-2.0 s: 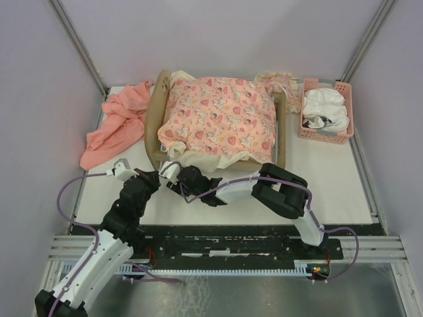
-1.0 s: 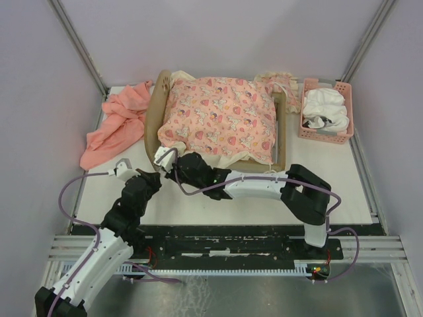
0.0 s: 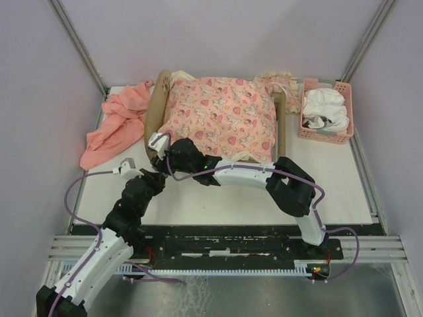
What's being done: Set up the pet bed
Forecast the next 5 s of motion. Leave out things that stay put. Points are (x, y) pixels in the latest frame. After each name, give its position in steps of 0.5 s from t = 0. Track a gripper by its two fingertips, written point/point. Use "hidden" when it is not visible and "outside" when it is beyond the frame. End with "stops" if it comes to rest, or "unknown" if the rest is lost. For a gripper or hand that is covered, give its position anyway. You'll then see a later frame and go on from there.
robot's left gripper: (164, 173)/(164, 173) (162, 169)/(162, 169) (160, 165)/(160, 165) (160, 166)/(160, 166) (160, 166)/(160, 166) (159, 167)/(159, 167) (153, 174)/(153, 174) (153, 184)/(153, 184) (153, 184)/(154, 182) (158, 167)/(162, 165) (160, 162)/(164, 160)
robot's right gripper: (153, 167)/(158, 157) (179, 177)/(179, 166) (177, 184)/(171, 177) (173, 177)/(164, 174) (170, 173)/(163, 171) (171, 180)/(171, 180) (171, 168)/(171, 168) (173, 160)/(173, 160) (170, 162)/(170, 162) (173, 158)/(173, 158) (175, 161)/(175, 161)

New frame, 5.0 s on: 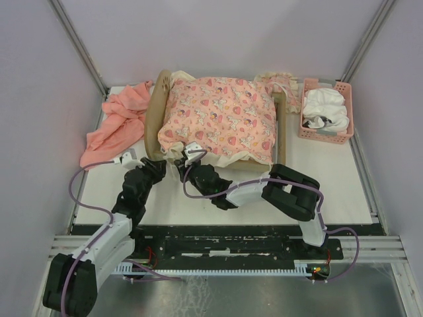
robot's left gripper: (160, 162)/(164, 160) (161, 160)/(165, 158) (163, 160)/(167, 159) (163, 158)/(167, 157) (164, 158)/(167, 156) (165, 155)/(165, 155) (164, 158)/(164, 158) (163, 159)/(163, 159) (163, 159)/(163, 159) (163, 159)/(163, 159) (156, 161)/(159, 159)

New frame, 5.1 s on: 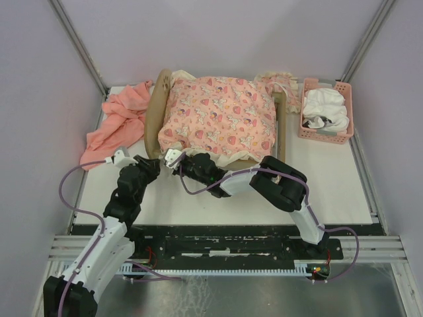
robot's left gripper: (154, 162)/(157, 159) (152, 163)/(157, 156) (155, 163)/(159, 155) (157, 156)/(158, 155) (157, 154)/(157, 154) (157, 154)/(157, 154) (147, 145)/(147, 145) (138, 139)/(138, 139) (134, 137)/(134, 137) (132, 139)/(132, 139) (129, 150)/(131, 148)
robot's right gripper: (167, 158)/(167, 158) (167, 157)/(167, 157) (166, 157)/(166, 157) (165, 156)/(165, 156) (168, 174)/(175, 163) (165, 173)/(173, 165) (170, 171)/(170, 171) (175, 164)/(175, 164) (177, 164)/(177, 164) (178, 164)/(178, 164) (179, 170)/(185, 167)

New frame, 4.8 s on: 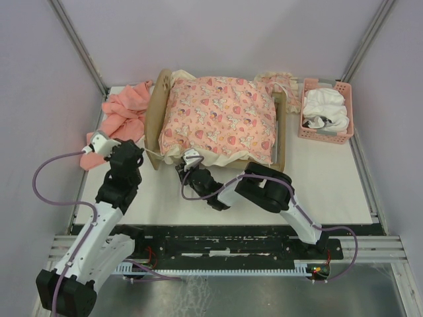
robot's left gripper: (130, 140)/(130, 140) (125, 160)/(134, 150) (155, 160)/(164, 154) (161, 161)/(170, 156) (154, 156)/(154, 156) (145, 158)/(145, 158) (138, 159)/(147, 152) (170, 155)/(179, 152) (187, 155)/(196, 154) (189, 159)/(198, 158) (185, 160)/(194, 158)
robot's right gripper: (177, 165)/(178, 165) (186, 168)/(194, 161) (209, 165)/(216, 153) (222, 160)/(222, 160) (230, 165)/(230, 165) (237, 163)/(237, 163) (239, 169)/(245, 162) (254, 166)/(261, 162) (249, 159)/(256, 155) (246, 157)/(256, 153) (255, 156)/(258, 155)

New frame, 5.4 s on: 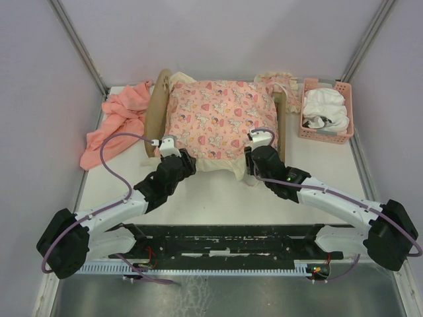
wooden pet bed frame: (217, 123) (217, 123) (217, 123) (217, 123) (217, 124) (217, 125) (217, 125) (217, 125) (217, 125) (222, 130) (234, 139)
pink patterned mattress with cream frill: (220, 125) (220, 125) (220, 125) (222, 127) (223, 127) (223, 127) (223, 127) (223, 127) (223, 127) (227, 132) (236, 141)
robot's left gripper: (185, 160)/(194, 158) (182, 160)/(191, 158) (175, 162)/(184, 159) (172, 162)/(181, 160) (166, 161)/(175, 158) (174, 153)/(184, 150) (157, 162)/(168, 157) (153, 149)/(166, 143) (166, 143)/(181, 141) (163, 137)/(179, 137) (150, 126)/(166, 126)
robot's right gripper: (247, 159)/(255, 157) (246, 155)/(250, 154) (262, 160)/(262, 160) (272, 174)/(272, 174) (269, 173)/(279, 169) (260, 163)/(268, 160) (271, 168)/(279, 166) (275, 151)/(293, 147) (282, 144)/(294, 144) (285, 152)/(287, 152) (295, 172)/(298, 173)

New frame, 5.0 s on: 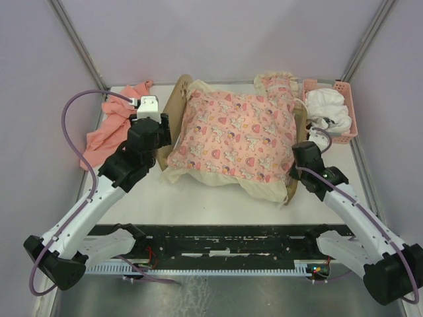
wooden pet bed frame: (233, 138) (234, 136) (233, 132) (233, 132) (233, 132) (233, 132) (232, 133) (228, 140) (238, 147) (231, 139) (215, 127)
pink patterned mattress with cream frill: (235, 140) (235, 137) (233, 133) (233, 133) (233, 133) (233, 133) (232, 132) (227, 138) (238, 148) (231, 142) (216, 130)
small pink frilled pillow: (278, 92) (278, 92) (278, 92) (278, 92) (278, 92) (278, 92) (278, 92) (278, 92) (280, 93) (282, 96) (285, 99)
robot's left gripper: (149, 127)/(166, 126) (158, 114)/(158, 114) (159, 89)/(171, 89) (227, 116)/(238, 120) (273, 155)/(283, 162) (286, 151)/(295, 158) (282, 164)/(284, 165) (250, 195)/(251, 197) (236, 206)/(236, 208) (226, 201)/(226, 204) (195, 166)/(199, 180)
robot's right gripper: (295, 169)/(297, 170) (282, 175)/(289, 178) (269, 180)/(278, 180) (291, 153)/(310, 153) (306, 155)/(327, 156) (314, 158)/(337, 160) (312, 160)/(335, 161) (301, 165)/(322, 164) (296, 165)/(317, 165) (289, 174)/(308, 174) (279, 179)/(293, 181)

